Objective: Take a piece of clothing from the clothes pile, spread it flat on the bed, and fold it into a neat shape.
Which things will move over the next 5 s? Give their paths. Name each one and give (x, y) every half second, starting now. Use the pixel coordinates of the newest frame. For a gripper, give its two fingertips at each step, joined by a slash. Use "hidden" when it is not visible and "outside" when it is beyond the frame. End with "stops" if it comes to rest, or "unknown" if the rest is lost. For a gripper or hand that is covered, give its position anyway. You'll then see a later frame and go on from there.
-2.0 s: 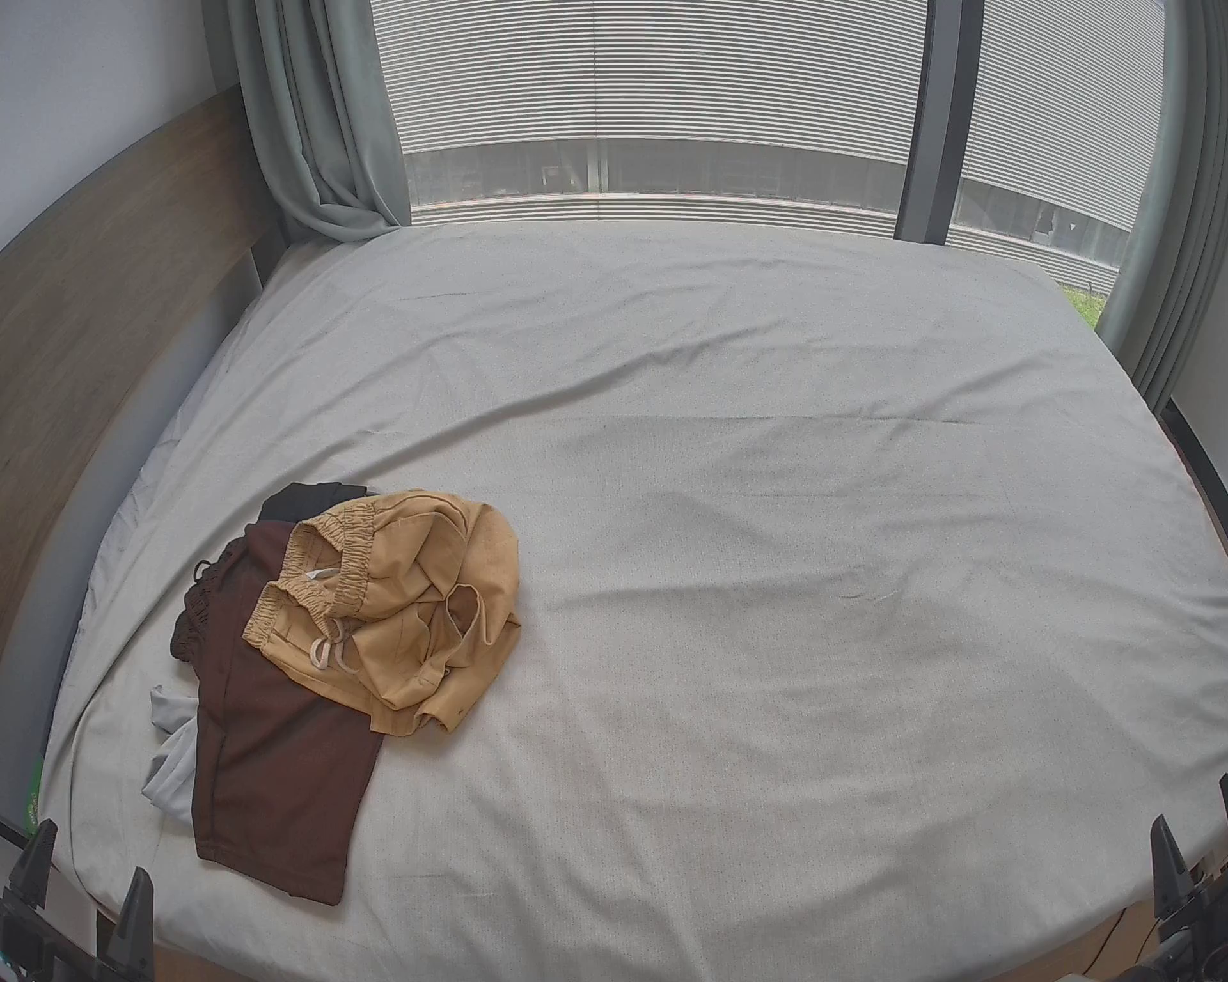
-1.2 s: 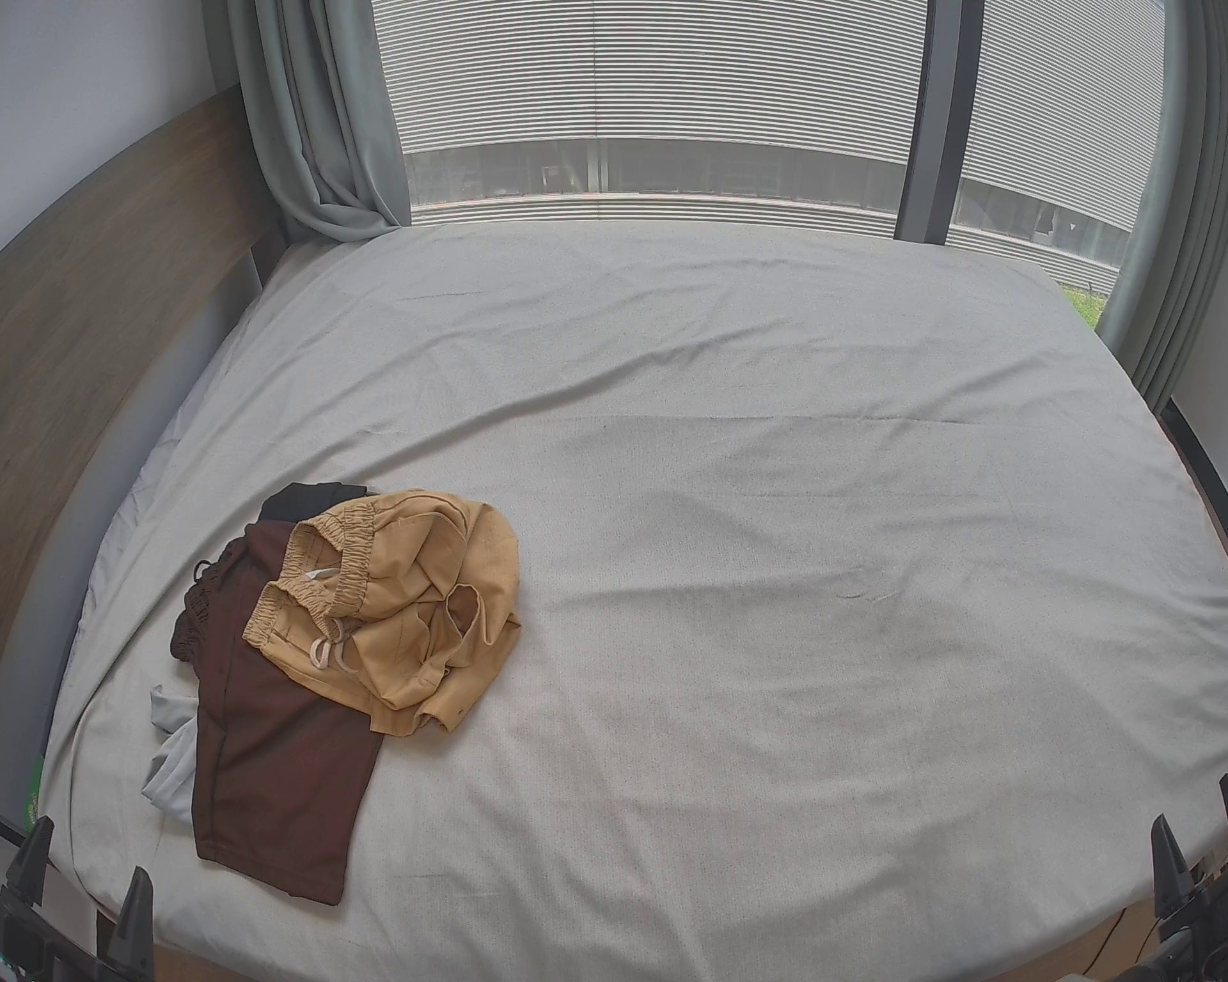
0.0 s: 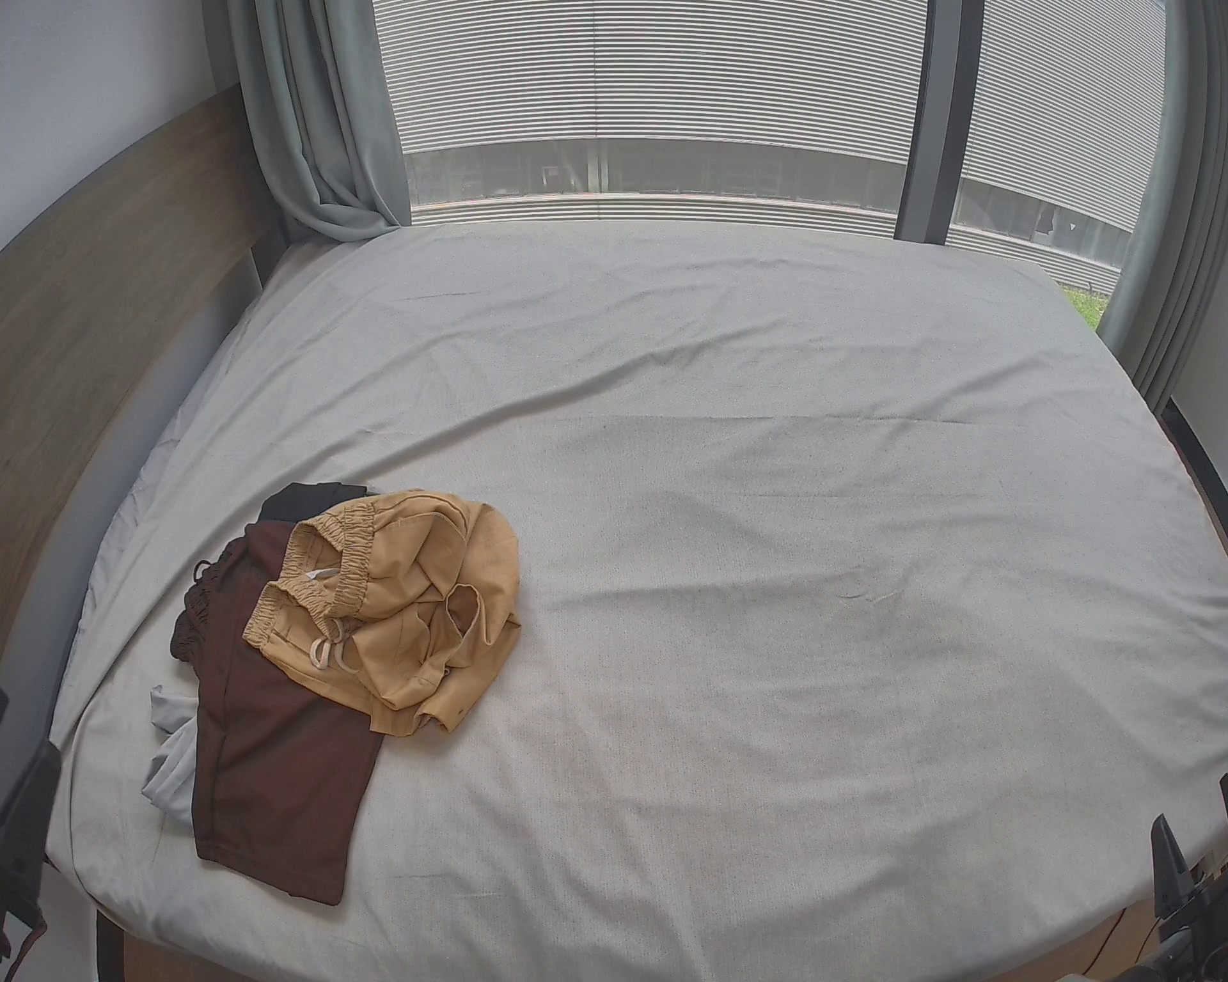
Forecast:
robot's left gripper: (11, 688)/(58, 740) (86, 611)/(128, 632) (157, 562)/(207, 547) (178, 518)/(228, 487) (217, 519)/(271, 487) (252, 525)/(308, 498) (282, 526)/(337, 500) (321, 526)/(378, 502) (335, 520)/(393, 497) (349, 522)/(406, 500) (360, 519)/(416, 498)

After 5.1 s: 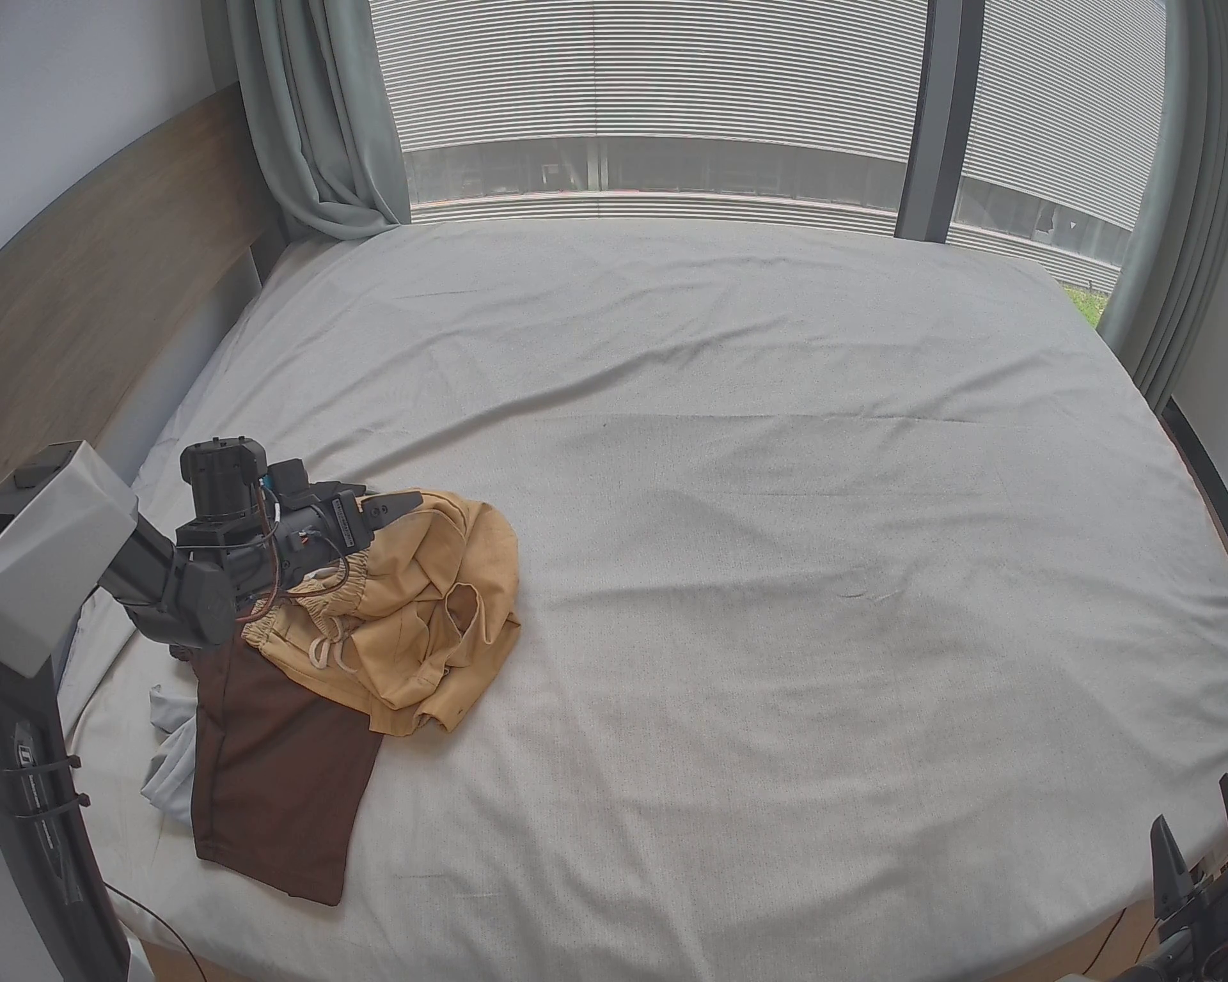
tan drawstring shorts: (393, 606) (393, 606) (395, 605) (399, 603) (402, 601) (409, 602) (420, 610) (427, 616) (436, 621) (492, 638) (591, 642)
robot's left gripper: (361, 518)/(418, 496) (374, 504)/(415, 488) (390, 519)/(393, 517) (379, 532)/(382, 531) (367, 539)/(369, 536) (358, 543)/(361, 541) (366, 531)/(368, 527) (378, 524)/(379, 520) (407, 506)/(408, 501) (501, 471)/(503, 465) (638, 413)/(640, 405)

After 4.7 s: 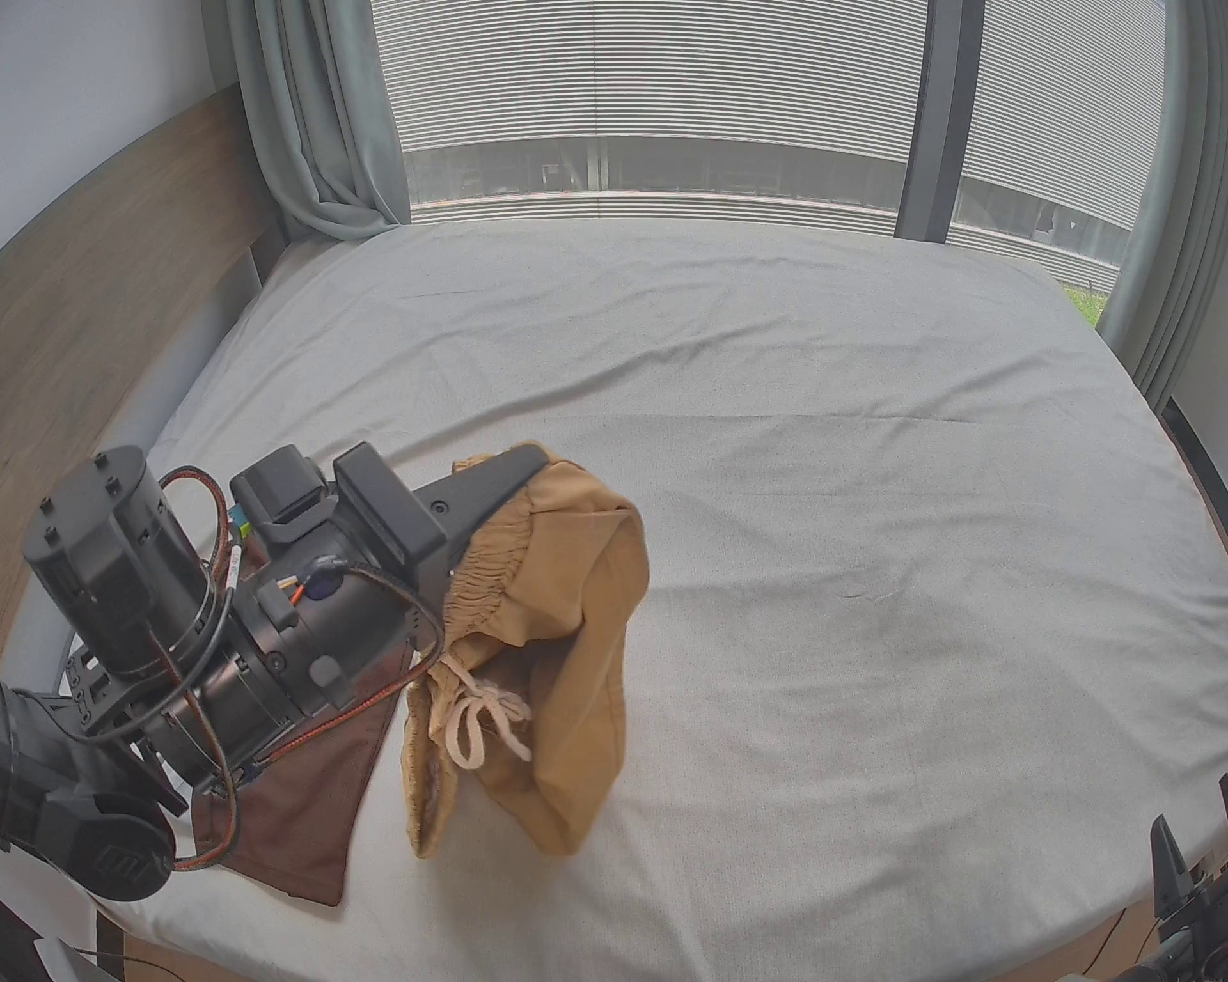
tan drawstring shorts: (520, 646) (639, 639) (728, 665) (829, 669) (821, 684) (727, 711) (675, 727) (665, 727) (659, 735) stops
robot's left gripper: (548, 451)/(551, 444) (702, 387)/(705, 378) (861, 423)/(865, 414) (1011, 395)/(1016, 386) (906, 412)/(910, 402) (633, 498)/(635, 491) (518, 559)/(520, 554) (486, 559)/(489, 555) (450, 591)/(453, 588) (461, 604)/(464, 602) (462, 570)/(465, 567)
robot's right gripper: (1164, 812)/(1226, 774) (1164, 812)/(1226, 773) (1164, 812)/(1226, 773) (1164, 812)/(1226, 773) (1164, 812)/(1226, 774) (1164, 812)/(1226, 774) (1164, 812)/(1226, 773) (1164, 812)/(1226, 773) (1164, 812)/(1226, 773) (1164, 812)/(1226, 773) outside

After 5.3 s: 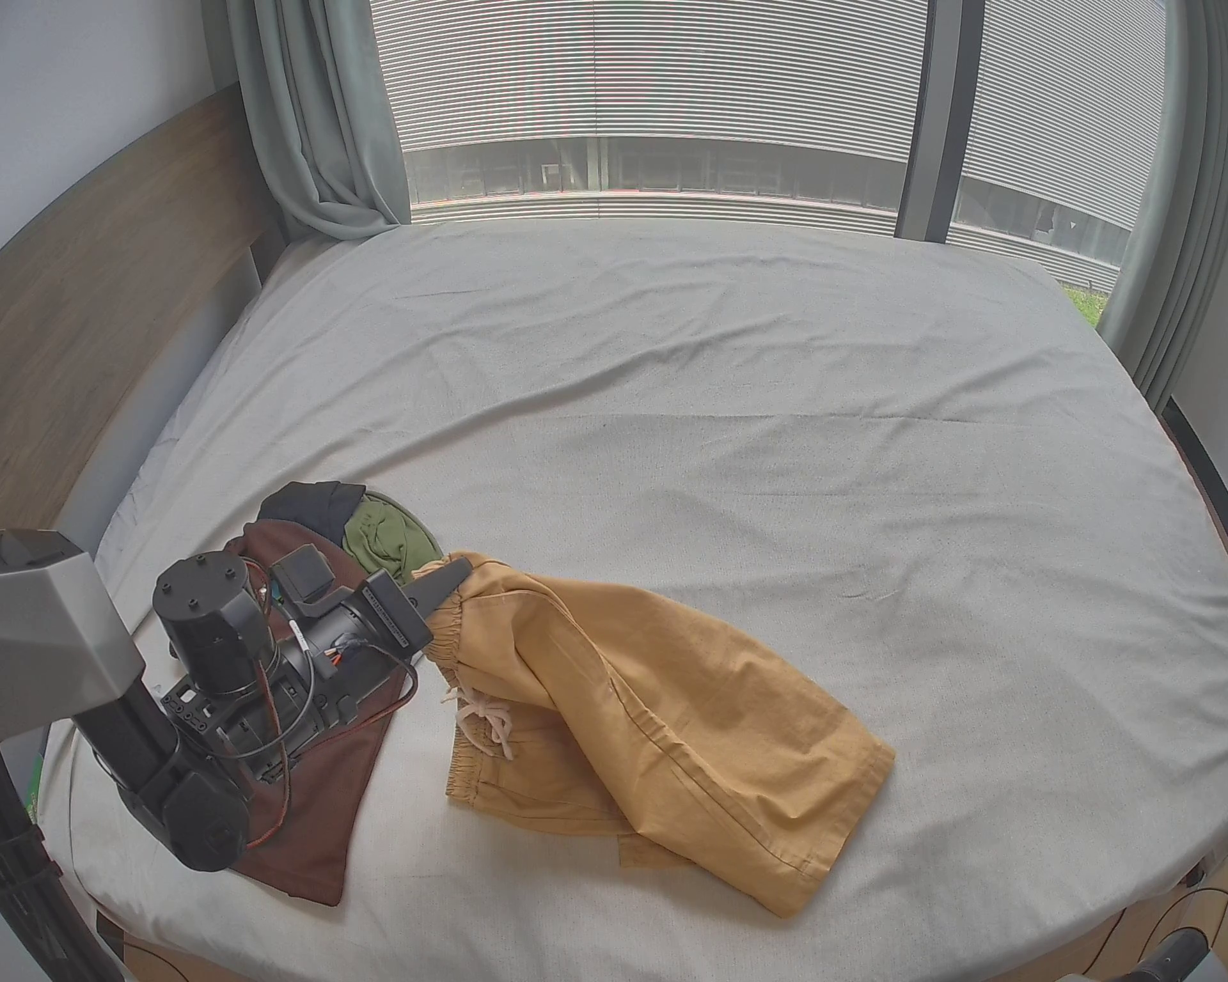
robot's right gripper: outside (1124, 683)/(1130, 645) (1023, 653)/(1038, 619) (965, 718)/(996, 699) (916, 752)/(953, 741) (870, 786)/(916, 778) (826, 821)/(874, 810) (798, 829)/(843, 821) (779, 875)/(829, 871) (764, 879)/(816, 876) (750, 867)/(803, 864)

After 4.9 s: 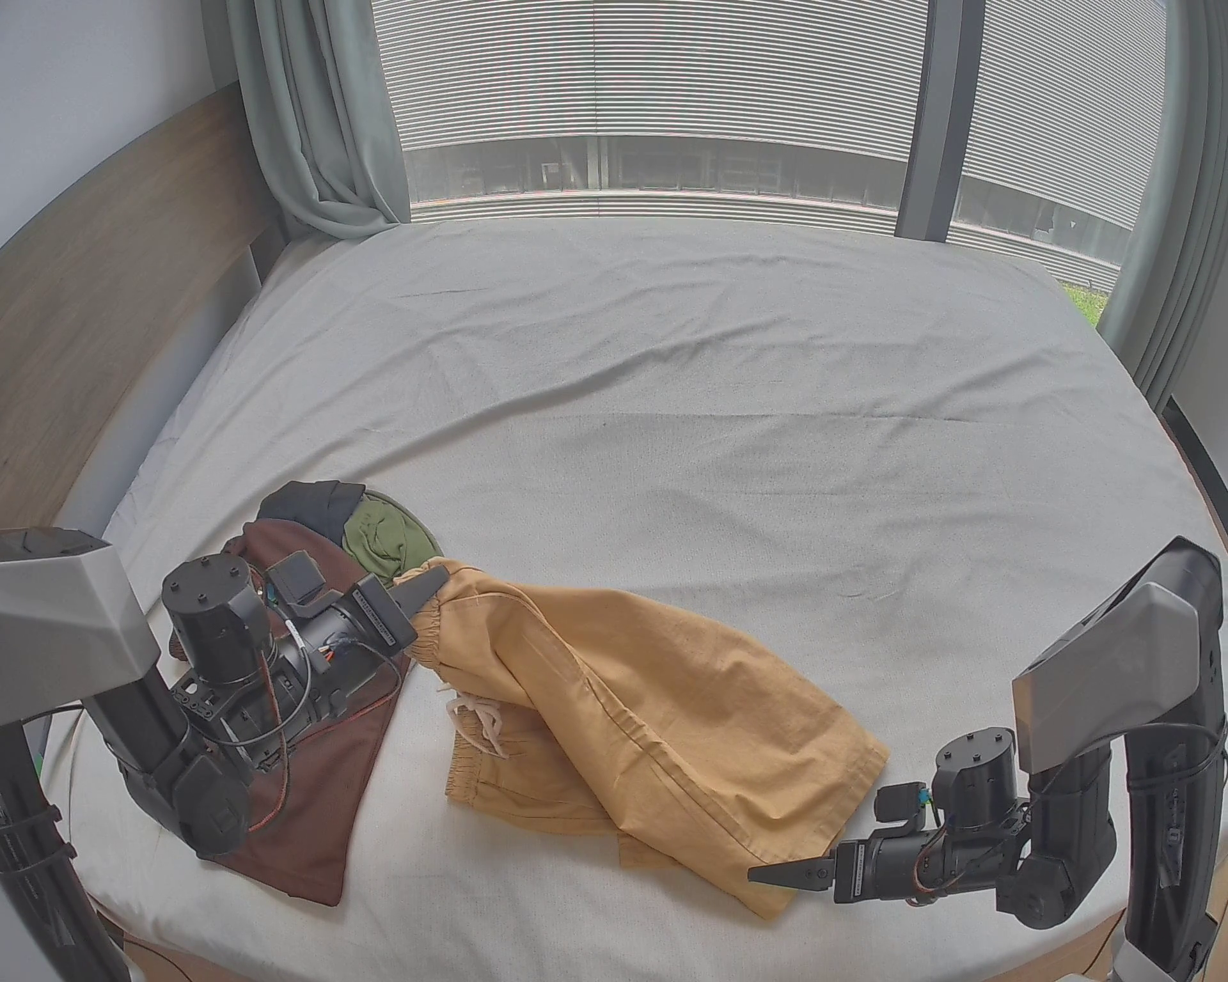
robot's left gripper: (440, 573)/(442, 570) (440, 574)/(443, 571) (441, 590)/(444, 587) (443, 608)/(446, 606) (446, 618)/(449, 616) (447, 619)/(450, 616) (447, 616)/(450, 614) (448, 615)/(450, 613) (446, 612)/(449, 610) (445, 604)/(448, 602) (444, 599)/(447, 597)
robot's right gripper: (752, 868)/(805, 865) (781, 867)/(784, 867) (833, 776)/(835, 777) (893, 671)/(895, 672) (880, 696)/(881, 697) (864, 729)/(865, 730) (820, 757)/(854, 767) (817, 716)/(849, 730) (805, 709)/(836, 723) (808, 703)/(835, 719) (825, 697)/(827, 698)

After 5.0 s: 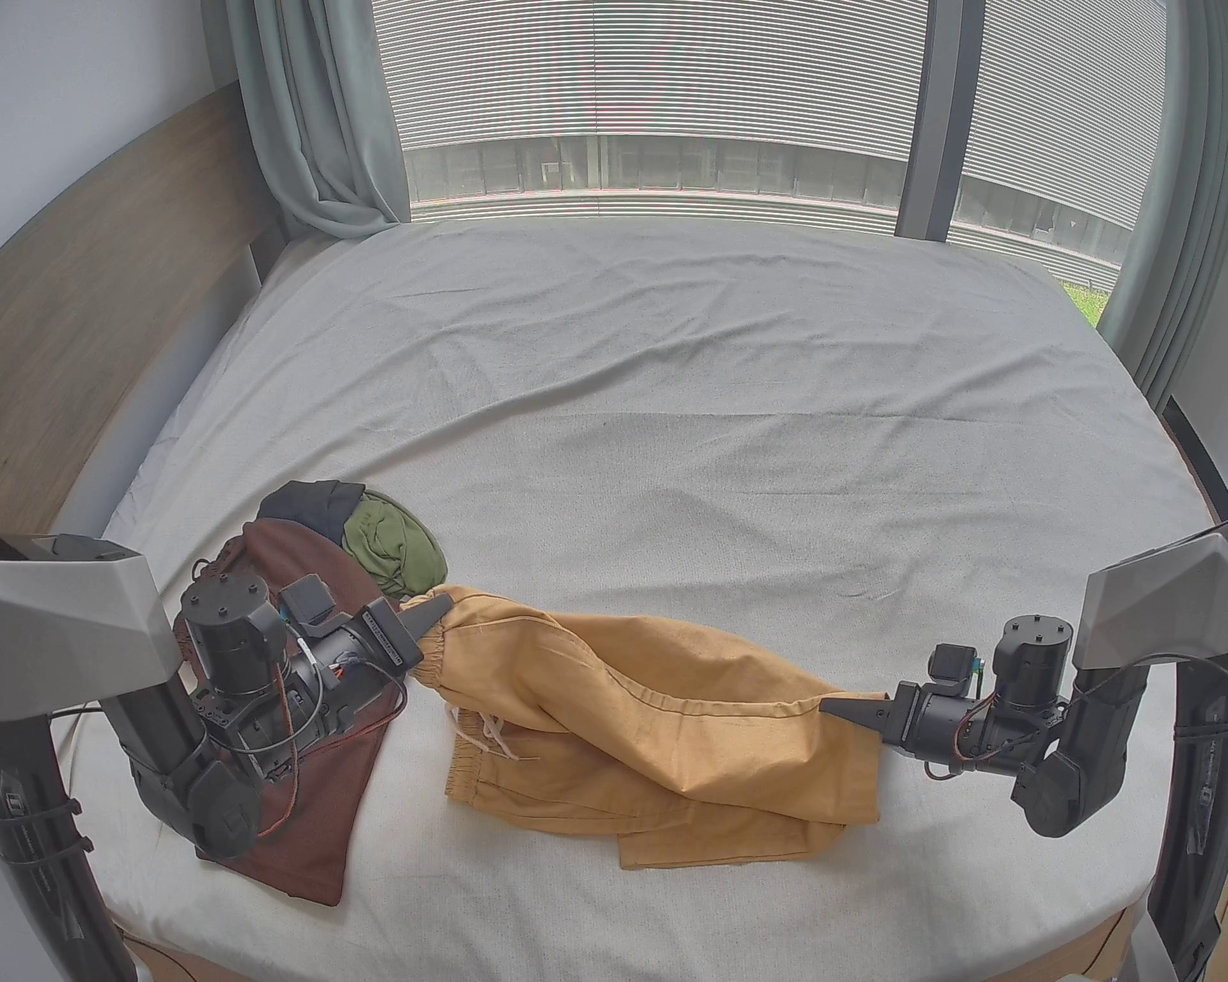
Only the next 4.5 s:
tan drawstring shorts: (649, 729) (643, 704) (627, 662) (641, 664) (637, 660) (645, 658) (649, 654) (653, 646) stops
robot's left gripper: (444, 599)/(447, 597) (423, 533)/(425, 530) (387, 461)/(389, 458) (389, 489)/(391, 487) (373, 485)/(375, 483) (379, 496)/(381, 493) (383, 499)/(385, 497) (380, 503)/(382, 501) stops
robot's right gripper: (825, 697)/(827, 698) (842, 655)/(843, 656) (870, 599)/(871, 599) (898, 564)/(899, 564) (905, 558)/(906, 559) (916, 550)/(917, 551) (927, 538)/(927, 539) (936, 533)/(937, 534) (944, 526)/(944, 527) (948, 523)/(949, 525)

